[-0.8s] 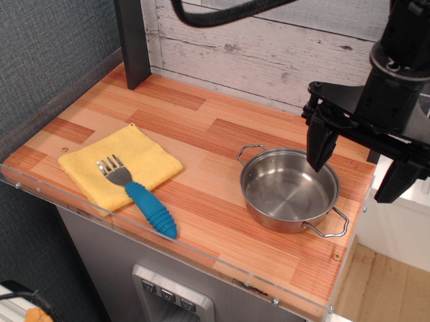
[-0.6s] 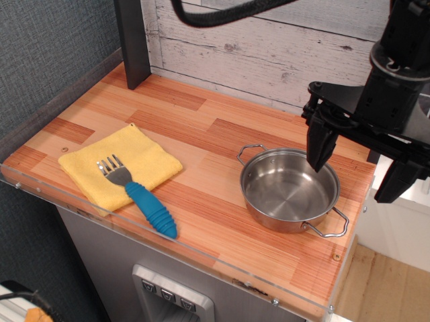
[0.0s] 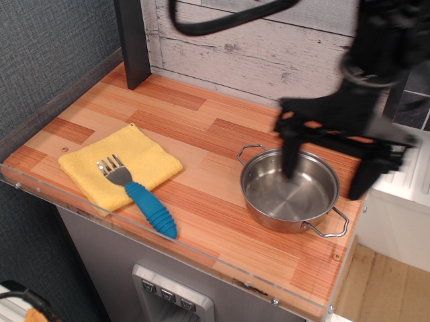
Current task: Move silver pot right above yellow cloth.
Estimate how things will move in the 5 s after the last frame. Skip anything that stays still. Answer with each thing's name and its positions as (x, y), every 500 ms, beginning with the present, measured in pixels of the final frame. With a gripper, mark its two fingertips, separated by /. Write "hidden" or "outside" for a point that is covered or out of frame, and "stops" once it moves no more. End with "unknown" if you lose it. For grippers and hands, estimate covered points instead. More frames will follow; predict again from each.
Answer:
silver pot: (290, 191) (290, 191) (290, 191) (290, 191) (289, 192) (269, 175) (241, 146) (219, 124) (204, 119) (195, 119) (190, 120)
black robot gripper: (288, 177)/(353, 199) (244, 192)/(302, 193) (234, 210)/(286, 204) (226, 225)/(270, 213) (243, 226)/(259, 215) (227, 202)/(241, 192) (207, 173)/(218, 164) (191, 155)/(201, 145) (179, 149)/(189, 140) (171, 149)/(182, 138) (163, 151)/(177, 138)

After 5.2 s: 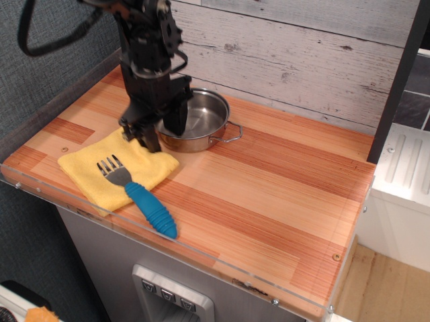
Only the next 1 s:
black robot gripper: (155, 152)/(178, 135) (154, 133)/(192, 116) (185, 110)/(234, 101)

